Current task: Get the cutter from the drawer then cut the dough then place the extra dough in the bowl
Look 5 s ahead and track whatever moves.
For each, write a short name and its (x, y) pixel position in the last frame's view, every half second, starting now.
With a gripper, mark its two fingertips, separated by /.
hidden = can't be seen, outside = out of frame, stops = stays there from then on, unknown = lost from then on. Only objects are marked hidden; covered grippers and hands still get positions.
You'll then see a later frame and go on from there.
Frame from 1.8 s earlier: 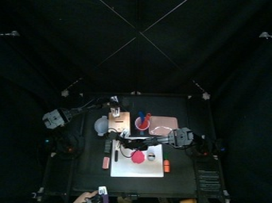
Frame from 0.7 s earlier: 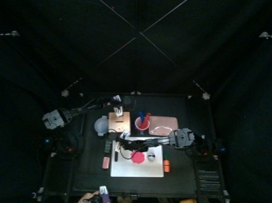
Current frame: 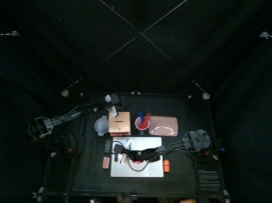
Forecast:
round metal cutter: hidden hidden hidden (151, 157) (151, 157) (151, 157) (151, 157) (151, 158) (149, 159) (143, 157) (139, 156)
left gripper: (120, 112)/(120, 111) (119, 122)/(119, 121) (120, 133)/(120, 132) (122, 144)/(122, 143) (124, 146)/(124, 145) (123, 145)/(123, 144) (121, 143)/(121, 142) (119, 142)/(119, 141) stops
right gripper: (123, 153)/(125, 146) (138, 154)/(139, 147) (143, 154)/(144, 148) (148, 154)/(149, 149) (150, 157)/(151, 152) (150, 159)/(152, 154) (150, 159)/(151, 155) (150, 159)/(151, 156) (148, 159)/(148, 157) (143, 158)/(143, 156) (138, 157)/(139, 155)

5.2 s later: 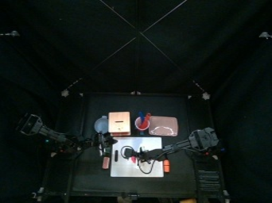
left gripper: (118, 142)/(118, 141) (117, 141)/(117, 140) (117, 141)/(117, 140) (117, 142)/(117, 141) (122, 146)/(122, 145) (127, 151)/(127, 150) (129, 151)/(129, 150) (132, 152)/(132, 151) (134, 151)/(134, 150) (135, 150)/(135, 149) (133, 149)/(133, 148)
right gripper: (138, 157)/(139, 155) (137, 157)/(138, 155) (137, 157)/(138, 155) (137, 157)/(138, 154) (136, 157)/(137, 153) (134, 158)/(136, 151) (139, 156)/(141, 149) (145, 154)/(147, 147) (158, 152)/(161, 145) (156, 156)/(157, 150) (144, 160)/(145, 154)

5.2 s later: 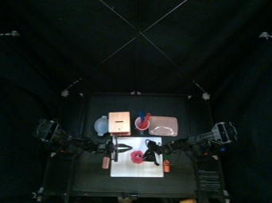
left gripper: (132, 148)/(132, 147) (132, 152)/(132, 150) (131, 155)/(131, 154) (131, 156)/(131, 155) (132, 159)/(132, 153) (135, 159)/(135, 152) (135, 159)/(136, 153) stops
right gripper: (142, 160)/(143, 155) (140, 156)/(141, 152) (139, 151)/(139, 149) (137, 154)/(137, 151) (141, 154)/(141, 145) (140, 159)/(141, 149) (139, 160)/(140, 152) (140, 159)/(140, 154) stops

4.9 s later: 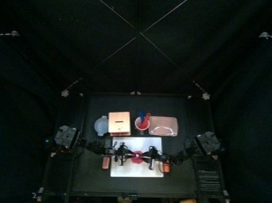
right gripper: (139, 158)/(139, 155) (139, 158)/(139, 155) (140, 158)/(140, 155) (140, 159)/(140, 156) (139, 159)/(140, 156) (139, 159)/(139, 156) (139, 159)/(139, 157) (138, 159)/(139, 157) (138, 160)/(139, 157) (137, 161)/(138, 156) (135, 163)/(137, 155)

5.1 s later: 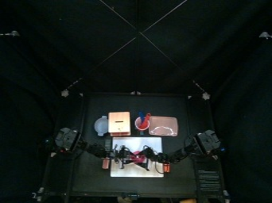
round metal cutter: (137, 156) (135, 156) (135, 156) (135, 156) (135, 156) (135, 156) (135, 156) (135, 156) (135, 155) (135, 153) (136, 151)
left gripper: (134, 161)/(134, 155) (131, 160)/(132, 153) (130, 158)/(130, 152) stops
right gripper: (135, 163)/(136, 155) (136, 162)/(138, 153) (136, 161)/(138, 151) (137, 160)/(137, 151) (136, 160)/(136, 151) (135, 159)/(135, 152) (135, 158)/(135, 153) (135, 156)/(135, 154) (135, 156)/(135, 154) (135, 154)/(135, 152) (136, 152)/(136, 150)

